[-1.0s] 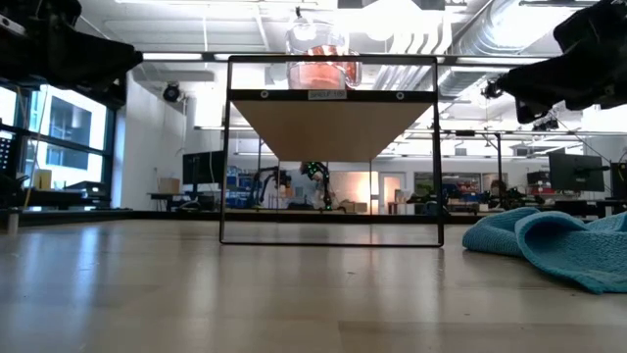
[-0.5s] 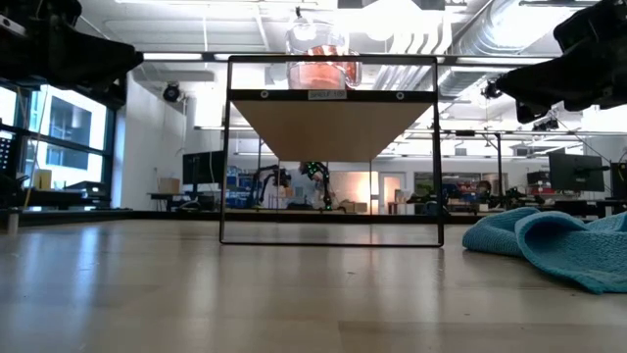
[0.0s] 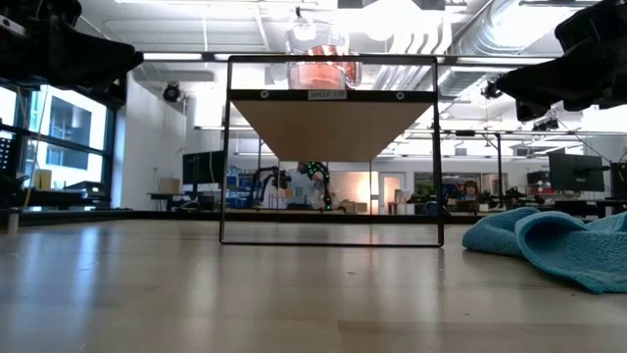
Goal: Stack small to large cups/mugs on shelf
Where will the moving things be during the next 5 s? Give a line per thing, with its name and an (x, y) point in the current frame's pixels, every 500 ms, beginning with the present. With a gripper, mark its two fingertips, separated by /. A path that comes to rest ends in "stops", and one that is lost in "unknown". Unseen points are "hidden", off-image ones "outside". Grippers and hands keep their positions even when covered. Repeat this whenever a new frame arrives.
robot's right gripper: (505, 81)/(495, 86) (510, 77)/(500, 82) (500, 92)/(492, 97) stops

